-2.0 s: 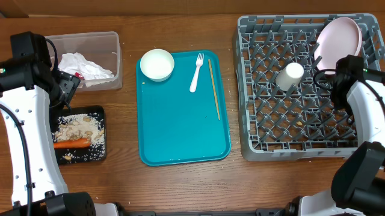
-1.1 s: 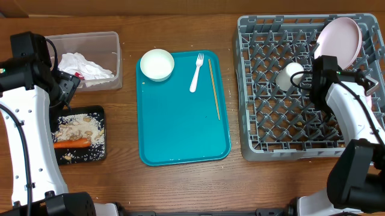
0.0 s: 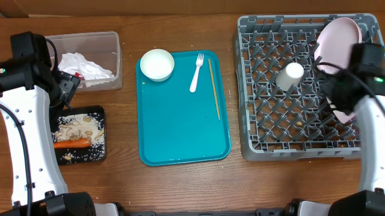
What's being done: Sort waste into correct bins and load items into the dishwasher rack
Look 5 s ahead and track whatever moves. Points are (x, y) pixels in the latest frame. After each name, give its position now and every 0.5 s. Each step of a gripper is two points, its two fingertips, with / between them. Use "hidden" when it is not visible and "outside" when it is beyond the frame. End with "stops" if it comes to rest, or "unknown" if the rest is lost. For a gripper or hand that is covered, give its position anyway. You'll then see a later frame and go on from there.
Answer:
white bowl: (157, 65) (157, 65) (157, 65) (157, 65) (157, 65) (157, 65) (158, 66) (169, 66) (179, 67) hidden hidden
robot's right gripper: (328, 91)/(334, 97) (346, 104)/(350, 108) (335, 98)/(337, 101) (241, 53)/(265, 62) (163, 57)/(184, 63) (162, 63)/(174, 70) (167, 70)/(176, 75) (175, 79)/(175, 79) (244, 61)/(244, 61) outside outside

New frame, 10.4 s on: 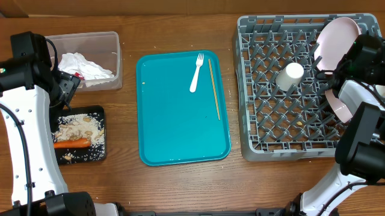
pink bowl: (341, 104) (340, 106) (334, 111) stops
white bowl: (383, 87) (373, 83) (368, 80) hidden (368, 80) stops
wooden chopstick: (214, 89) (214, 89) (214, 89) (214, 89) (214, 89) (214, 89) (211, 89) (211, 92) (211, 95) (230, 65) (261, 46)
robot's right gripper: outside (366, 80)/(382, 78) (347, 87)/(362, 91) (318, 53)/(339, 62) (210, 70)/(228, 70) (197, 86)/(213, 85) (203, 90)/(217, 90) (212, 93)/(215, 93) (212, 99)/(212, 99) (240, 45)/(240, 45) (260, 51)/(261, 51)

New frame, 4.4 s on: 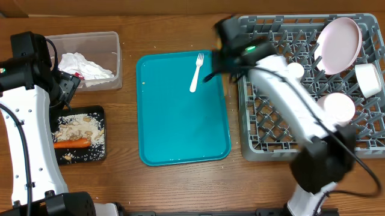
wooden chopstick: (224, 68) (255, 49) (256, 58) (253, 73) stops
white plastic fork: (197, 73) (197, 73) (197, 73) (197, 73) (197, 73) (197, 73) (200, 74) (207, 77) stops
robot's right gripper: (227, 57)/(227, 57) (265, 47)/(265, 47) (249, 57)/(260, 58) (210, 52)/(233, 54) (184, 68)/(208, 71) (195, 74)/(203, 76) (200, 77)/(202, 77) (207, 64)/(207, 64) (195, 69)/(219, 72) (200, 75)/(211, 77) (209, 78)/(210, 78)

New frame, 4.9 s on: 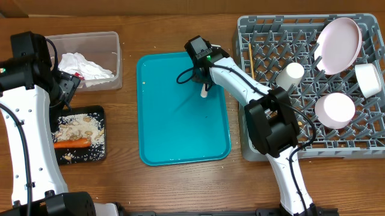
white plastic fork: (207, 77) (208, 80) (248, 52) (265, 46) (250, 73) (245, 80) stops
robot's right gripper: (207, 77)/(210, 78) (210, 84)/(211, 84) (248, 49)/(248, 49) (258, 42)/(265, 43) (252, 52)/(265, 55) (274, 66)/(301, 72) (273, 125)/(309, 129) (267, 132)/(302, 136) (258, 115)/(290, 113) (255, 131)/(286, 113) (266, 124)/(297, 114)

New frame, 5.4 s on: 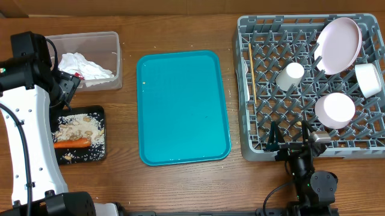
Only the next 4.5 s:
robot's left gripper: (55, 124)/(70, 92) (55, 124)/(70, 92) (55, 124)/(70, 92) (55, 124)/(70, 92) (61, 120)/(79, 91) (101, 104)/(129, 92) (112, 124)/(141, 124) (110, 131)/(140, 133) (100, 127)/(132, 128) (97, 128)/(130, 127)

